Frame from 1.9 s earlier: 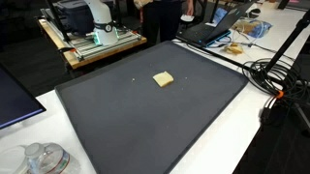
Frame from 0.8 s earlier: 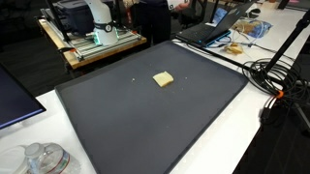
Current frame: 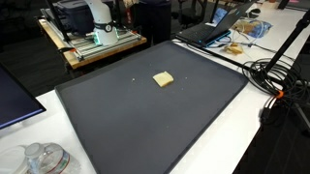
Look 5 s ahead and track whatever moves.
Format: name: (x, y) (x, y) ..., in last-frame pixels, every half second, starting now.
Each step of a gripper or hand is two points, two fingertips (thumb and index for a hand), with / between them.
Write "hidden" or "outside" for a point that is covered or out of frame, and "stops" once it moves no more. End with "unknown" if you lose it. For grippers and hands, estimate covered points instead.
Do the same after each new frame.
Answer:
white dough scraper: hidden hidden hidden hidden hidden hidden (186, 0) (186, 0) (186, 0) (185, 8) (182, 26)
human hand on the right: outside outside outside (166, 12)/(169, 18) (173, 7)/(177, 12) outside outside outside outside outside outside
gripper: outside outside outside outside outside outside outside outside outside outside (174, 26)/(174, 25)

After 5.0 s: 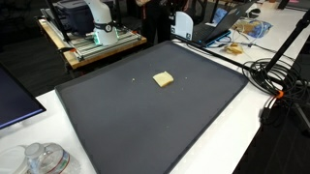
white dough scraper: (182, 26) (179, 47) (176, 58) (178, 60) (179, 59) (181, 56) (182, 58) (184, 60) (186, 62) stops
gripper: (174, 26)/(174, 25) (172, 45)/(173, 45) (170, 54)/(171, 54) (174, 58)/(174, 58) (172, 58)/(172, 58) (175, 53)/(176, 53) (178, 55)/(179, 55) (181, 57)/(181, 58) stops

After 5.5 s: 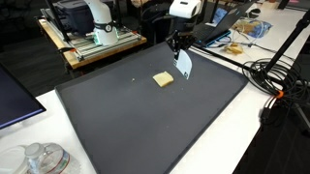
white dough scraper: (183, 64) (175, 65) (168, 67) (162, 71) (160, 72) (153, 78) (154, 73) (157, 65) (161, 59) (167, 56) (170, 52)
gripper: (176, 59)/(177, 59) (168, 60)/(169, 60) (162, 62)/(163, 62) (157, 66)/(158, 65) (156, 67)/(157, 66) (150, 72)/(151, 72) (148, 71)/(148, 71) (150, 65)/(151, 64) (160, 57)/(161, 56) (164, 54)/(165, 53) (163, 58)/(163, 58)

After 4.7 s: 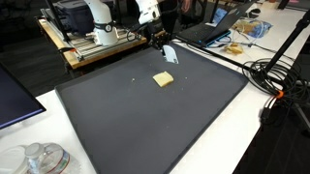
white dough scraper: (170, 54) (171, 51) (172, 48) (172, 45) (171, 51) (172, 53) (170, 61) (169, 68) (170, 71) (170, 72) (171, 73)
gripper: (165, 55)/(165, 55) (161, 60)/(161, 60) (160, 54)/(161, 54) (165, 44)/(166, 44) (164, 50)/(165, 50) (165, 51)/(165, 51) (164, 58)/(165, 58) (163, 65)/(163, 65) (163, 67)/(164, 67) stops

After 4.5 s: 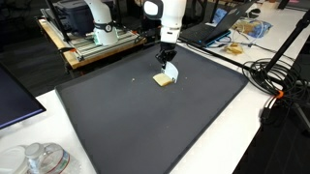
strip of bread crust: hidden hidden hidden hidden hidden hidden hidden (165, 73) (171, 68) (173, 66) (173, 66)
white dough scraper: (170, 72) (171, 73) (172, 74) (173, 74) (172, 74) (169, 72) (163, 68) (159, 64) (160, 60) (164, 53) (176, 46)
gripper: (164, 68)/(164, 68) (164, 68)/(165, 68) (165, 69)/(166, 69) (167, 71)/(167, 71) (166, 70)/(167, 70) (163, 69)/(164, 69) (157, 66)/(157, 65) (153, 61)/(153, 61) (153, 57)/(153, 57) (155, 52)/(156, 51) (167, 45)/(167, 45)

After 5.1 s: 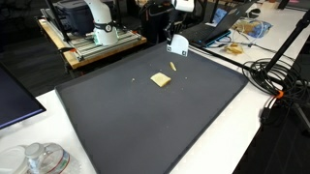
white dough scraper: (178, 45) (186, 45) (193, 45) (194, 48) (192, 51) (189, 54) (184, 59) (175, 65) (167, 69) (159, 67) (162, 52)
gripper: (169, 44)/(169, 44) (179, 45)/(180, 45) (185, 45)/(185, 45) (186, 47)/(186, 47) (183, 49)/(184, 49) (183, 51)/(183, 51) (174, 57)/(174, 57) (164, 63)/(165, 63) (158, 66)/(159, 66) (152, 67)/(153, 66) (153, 52)/(154, 52)

